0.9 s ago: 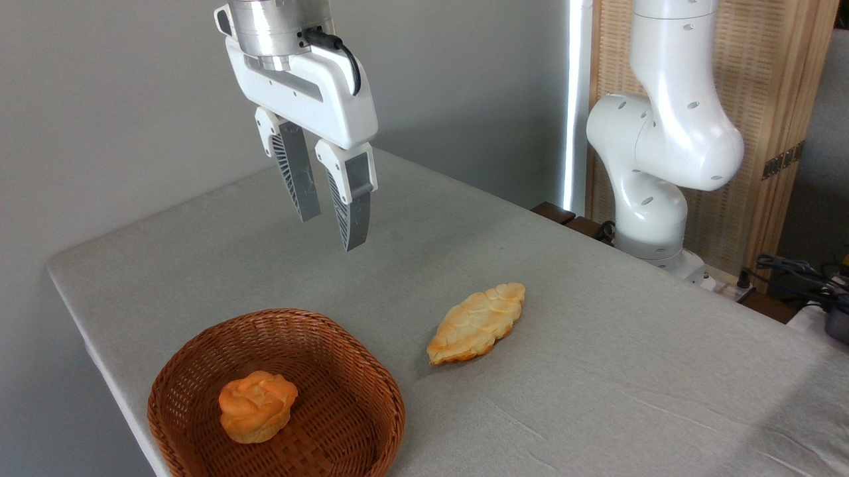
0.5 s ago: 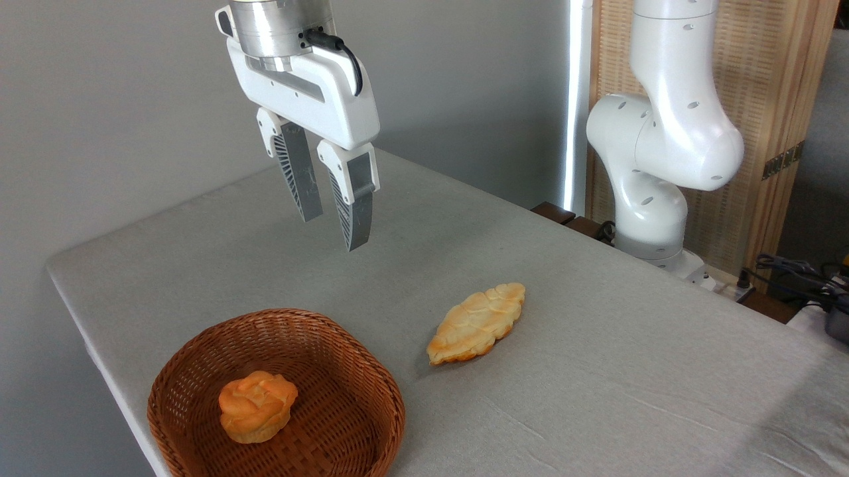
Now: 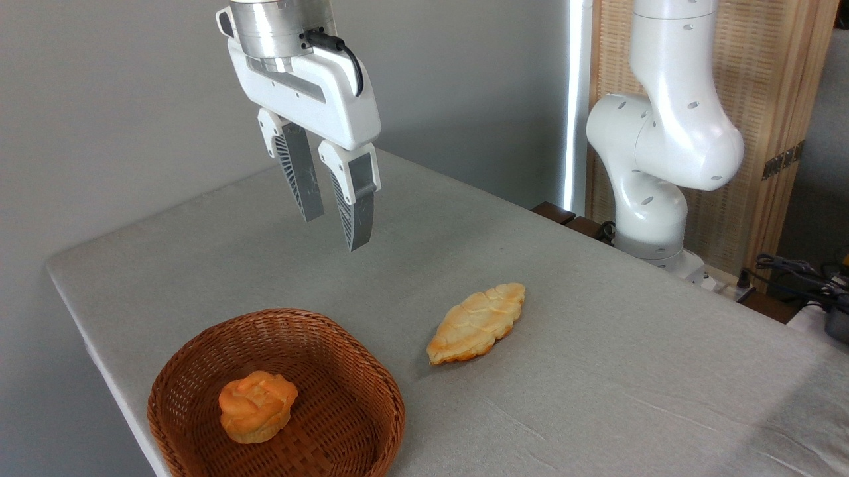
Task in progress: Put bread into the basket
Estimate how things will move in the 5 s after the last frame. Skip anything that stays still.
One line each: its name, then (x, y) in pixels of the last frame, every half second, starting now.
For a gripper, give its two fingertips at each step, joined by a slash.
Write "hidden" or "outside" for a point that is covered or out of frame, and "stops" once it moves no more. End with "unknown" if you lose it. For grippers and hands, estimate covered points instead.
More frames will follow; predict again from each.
long braided bread: (478, 323) (478, 323) (478, 323) (478, 323) (478, 323) (477, 324) (476, 324) (477, 325) (455, 304) (333, 319) (311, 379)
robot gripper: (316, 217)/(359, 248) (356, 212)/(403, 240) (413, 219)/(460, 245) (430, 251)/(475, 277) (447, 284)/(490, 309) (461, 310)/(501, 335) (463, 312)/(500, 336) (467, 314)/(496, 331) (445, 291)/(473, 307) (328, 300)/(353, 320) (279, 324)/(311, 355)

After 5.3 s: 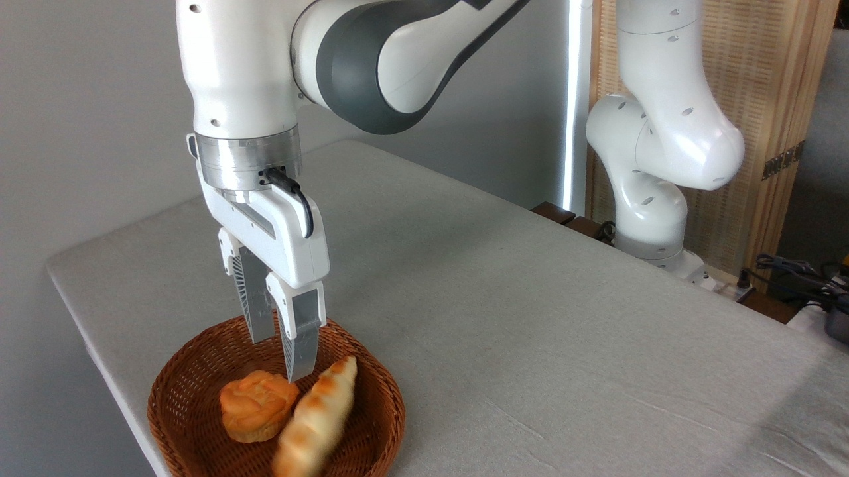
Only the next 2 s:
robot gripper: (264, 339)/(301, 378) (265, 311)/(306, 350) (309, 230)/(360, 258) (320, 223)/(371, 250) (320, 223)/(370, 250)

